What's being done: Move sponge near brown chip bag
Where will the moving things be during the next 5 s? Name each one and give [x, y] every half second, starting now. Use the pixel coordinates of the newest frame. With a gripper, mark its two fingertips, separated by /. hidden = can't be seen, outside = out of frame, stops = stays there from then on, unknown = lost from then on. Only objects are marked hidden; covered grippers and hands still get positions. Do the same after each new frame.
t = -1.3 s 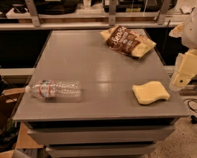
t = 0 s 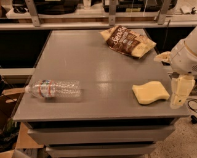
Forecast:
yellow sponge: [150, 92] [150, 92] [150, 92] [150, 92] [150, 92] [151, 87] [152, 83] [152, 79] [149, 76] [145, 71] [138, 64]
robot gripper with yellow fingers: [155, 59]/[175, 107] [151, 67]/[175, 111] [147, 73]/[172, 112] [145, 78]/[167, 111] [146, 80]/[163, 106] [148, 77]/[163, 99] [151, 75]/[162, 91] [153, 73]/[162, 86] [150, 70]/[159, 83] [145, 65]/[155, 77] [139, 58]/[148, 70]

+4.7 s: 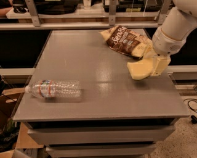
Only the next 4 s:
yellow sponge: [143, 69] [136, 63] [128, 59] [126, 55] [123, 52] [122, 50] [120, 48] [119, 60] [119, 60]
robot gripper with yellow fingers: [143, 62]/[153, 75] [136, 56]/[146, 69] [129, 52]/[139, 64] [127, 49]/[135, 61] [124, 45]/[132, 57] [123, 44]/[130, 56] [122, 42]/[129, 55] [121, 27]/[136, 61] [123, 28]/[139, 61]

